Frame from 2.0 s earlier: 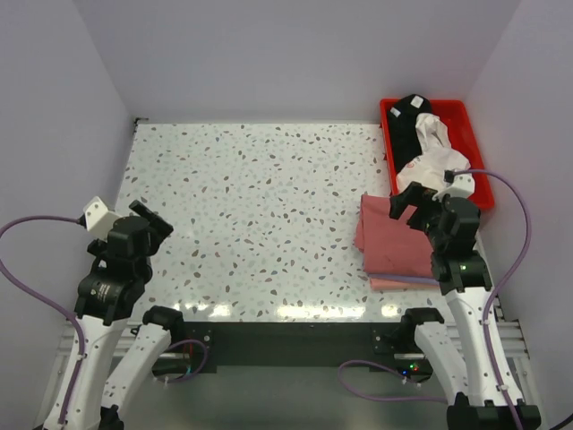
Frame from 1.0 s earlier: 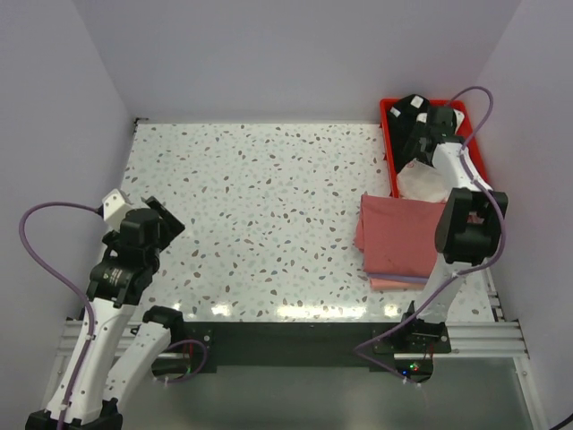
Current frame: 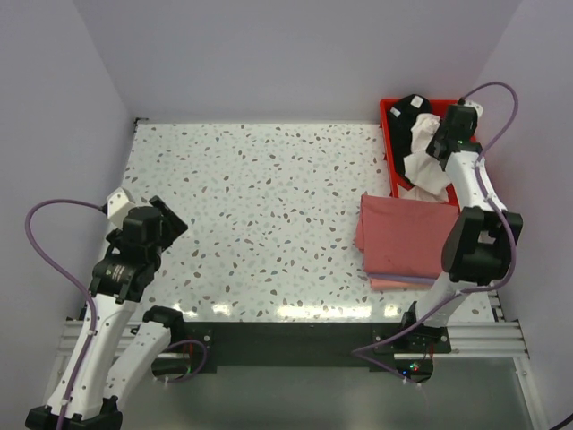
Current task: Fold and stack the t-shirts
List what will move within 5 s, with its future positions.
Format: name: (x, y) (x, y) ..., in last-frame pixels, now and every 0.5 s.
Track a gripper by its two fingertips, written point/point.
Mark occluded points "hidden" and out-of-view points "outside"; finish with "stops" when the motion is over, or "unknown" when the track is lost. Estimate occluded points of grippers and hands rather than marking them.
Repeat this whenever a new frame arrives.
white Coca-Cola t-shirt: (428, 159) (418, 150) (352, 133) (251, 173) (255, 200) (268, 201) (268, 201) (267, 201) (262, 202) (251, 206) (250, 203)
robot's left gripper: (149, 240)/(177, 218) (160, 240)/(188, 219) (168, 241)/(194, 222) (162, 245)/(189, 225) (167, 248)/(193, 228) (194, 249)/(218, 233) (202, 236)/(216, 227) (210, 228)/(210, 228) (192, 213)/(192, 213) (180, 206)/(180, 206) (171, 189)/(171, 189)
robot's right gripper: (436, 150)/(438, 151) (440, 116)/(441, 117) (352, 81)/(354, 80) (246, 99)/(247, 98) (294, 164)/(298, 163) (320, 175)/(347, 174) (330, 202)/(357, 201) (334, 202)/(361, 201) (323, 207)/(349, 198) (323, 217)/(342, 208) (330, 211)/(330, 211)

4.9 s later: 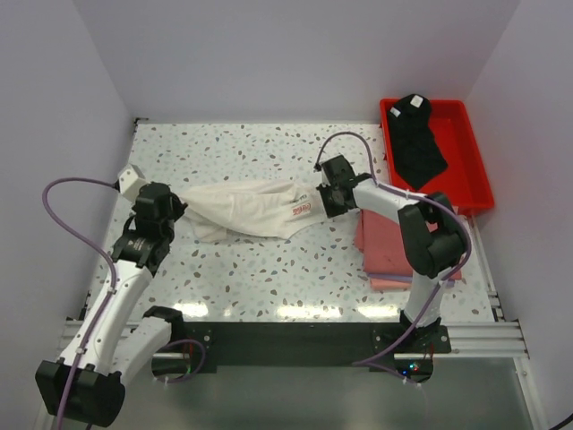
white Coca-Cola t-shirt: (251, 209) (242, 162) (236, 190) (261, 156) (249, 112) (253, 196) (253, 207) (253, 207) (256, 206) (251, 218) (236, 222)
robot's left gripper: (174, 196)/(174, 196) (88, 126)/(88, 126) outside (141, 30)/(141, 30) (64, 33)/(64, 33) (113, 240)/(120, 220) (117, 212)/(133, 181) (192, 241)/(214, 222) (182, 235)/(202, 214) (173, 179)/(193, 162) (164, 174)/(187, 159)
robot's right gripper: (329, 214)/(329, 214) (357, 123)/(358, 123) (400, 93)/(401, 92) (330, 52)/(331, 52) (340, 48)/(341, 47) (305, 257)/(318, 244) (301, 240)/(323, 225) (290, 202)/(316, 195) (294, 216)/(319, 210) (257, 272)/(279, 258) (219, 257)/(240, 241)

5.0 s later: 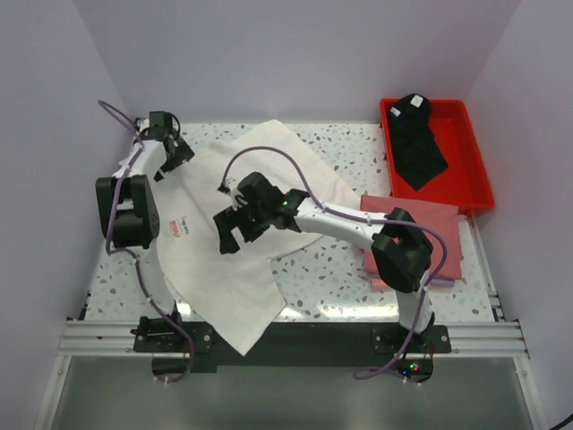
white Coca-Cola t-shirt: (235, 222) (235, 222) (231, 211) (233, 219) (233, 219) (234, 219) (238, 211) (240, 205) stops
robot's left gripper: (163, 176)/(185, 161) (162, 211)/(184, 192) (159, 198)/(181, 181) (157, 188)/(180, 173) (156, 178)/(180, 164) (167, 171)/(191, 161) (170, 160)/(194, 152) (174, 157)/(197, 148) (166, 212)/(191, 193) (191, 288)/(215, 267) (187, 300)/(208, 278)
robot's right gripper: (222, 250)/(243, 235) (282, 163)/(307, 160) (298, 194)/(322, 192) (288, 252)/(314, 247) (298, 184)/(326, 183) (301, 188)/(327, 186) (309, 166)/(335, 165) (319, 155)/(344, 154) (317, 172)/(345, 170) (322, 193)/(350, 191) (323, 195)/(352, 193)

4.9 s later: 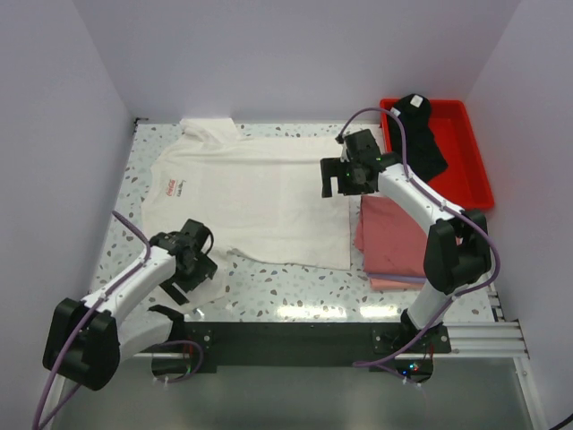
white Coca-Cola t-shirt: (240, 205) (240, 205) (240, 205) (241, 206) (241, 206) (241, 206) (241, 206) (243, 202) (244, 195) (246, 186) (246, 183)
robot's left gripper: (187, 300)/(209, 278) (184, 294)/(199, 278) (193, 291)/(203, 278) (196, 285)/(196, 285) (196, 282)/(196, 282) (194, 279)/(194, 279) (193, 277)/(193, 277) (193, 261)/(193, 261) (188, 241)/(188, 241) (190, 211)/(190, 211) (192, 200)/(193, 200)
robot's right gripper: (323, 195)/(352, 193) (326, 196)/(355, 193) (329, 195)/(358, 192) (332, 204)/(362, 201) (323, 266)/(348, 251) (325, 275)/(344, 262) (332, 271)/(340, 265) (336, 263)/(336, 263) (333, 230)/(333, 230) (332, 209)/(332, 208) (333, 199)/(333, 199)

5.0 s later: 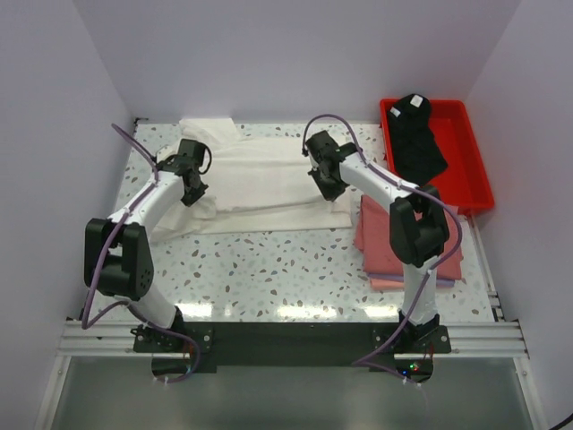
robot's left gripper: (193, 199)/(193, 198) (173, 177)/(196, 159) (164, 228)/(186, 207) (172, 222)/(188, 204) (180, 209)/(182, 207) (178, 192)/(178, 192) (177, 182)/(177, 182) (165, 178)/(172, 169) (153, 201)/(171, 178) (164, 206)/(181, 185) (156, 236)/(172, 212)
robot's right gripper: (332, 198)/(333, 198) (335, 175)/(359, 162) (305, 214)/(330, 202) (295, 227)/(319, 215) (299, 229)/(322, 217) (301, 230)/(325, 218) (303, 230)/(327, 217) (303, 230)/(327, 217) (303, 226)/(328, 214) (306, 211)/(333, 204) (310, 234)/(337, 229)

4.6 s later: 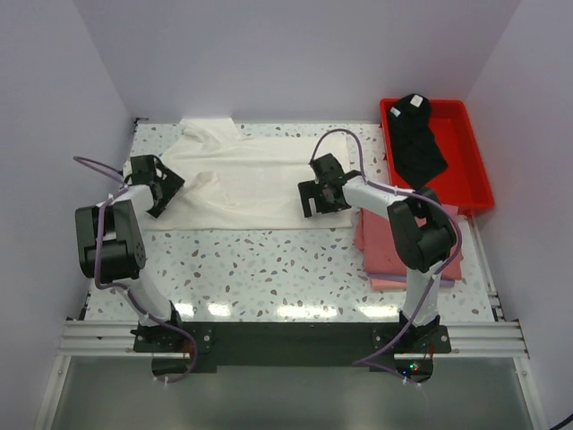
white Coca-Cola t-shirt: (245, 181) (246, 197) (247, 210) stops
robot's left gripper: (163, 208)/(180, 186) (149, 251)/(165, 226) (167, 237)/(185, 212) (167, 244)/(184, 221) (167, 235)/(175, 223) (173, 221)/(173, 221) (171, 197)/(171, 197) (169, 191)/(169, 191) (161, 197)/(178, 175) (183, 190)/(206, 174) (204, 202)/(215, 197)
robot's right gripper: (308, 215)/(334, 210) (312, 250)/(339, 244) (310, 244)/(338, 235) stops

